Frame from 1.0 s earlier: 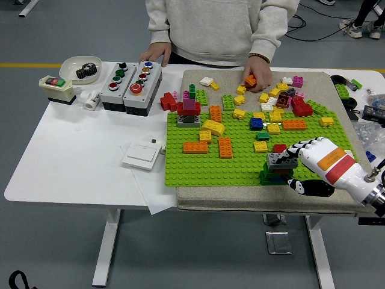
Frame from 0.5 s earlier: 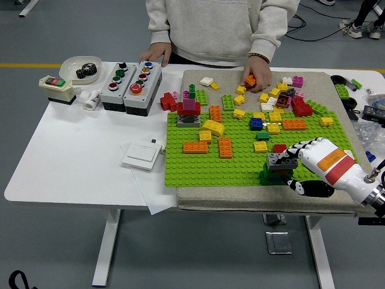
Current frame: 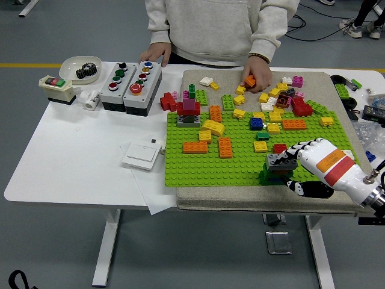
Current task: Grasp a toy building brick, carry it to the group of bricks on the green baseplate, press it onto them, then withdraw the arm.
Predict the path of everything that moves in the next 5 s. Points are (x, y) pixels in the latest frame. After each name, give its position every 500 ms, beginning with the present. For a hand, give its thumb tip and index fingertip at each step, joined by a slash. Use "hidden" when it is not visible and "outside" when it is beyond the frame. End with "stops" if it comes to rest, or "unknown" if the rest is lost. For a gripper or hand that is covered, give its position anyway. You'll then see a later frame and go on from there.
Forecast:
orange toy brick: (250, 81) (244, 89) stops
human hand on the left: (164, 66)/(149, 63) (164, 66)/(149, 63) (156, 58)/(144, 61) outside outside outside outside outside (154, 60)/(149, 63) (151, 62)/(141, 65) (152, 63)/(139, 66)
human hand on the right: (242, 84)/(250, 90) (233, 85)/(248, 97) (230, 83)/(248, 100) (230, 82)/(247, 100) (231, 76)/(248, 95) (235, 73)/(252, 92) (235, 78)/(253, 96) (234, 79)/(252, 98) (234, 80)/(252, 100) (246, 79)/(261, 100) (255, 108)/(274, 132)

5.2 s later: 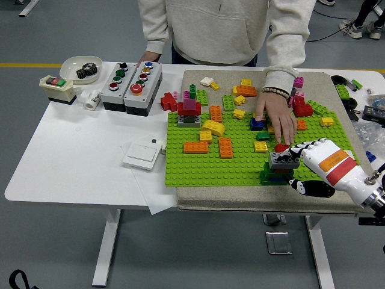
white and black robot hand: (283, 175)/(277, 160) (282, 178)/(276, 161) (281, 178)/(274, 161) (279, 176)/(272, 158) (280, 167)/(274, 147) (296, 105)/(299, 77) (331, 90)/(330, 70) (357, 84)/(352, 70) (363, 89)/(357, 78) stops
human hand on the left: (153, 63)/(139, 67) (151, 63)/(139, 66) (124, 37)/(118, 39) (69, 16)/(64, 17) outside outside outside outside outside outside outside
human hand on the right: (258, 119)/(279, 142) (262, 84)/(268, 92) outside outside outside outside outside outside outside outside outside

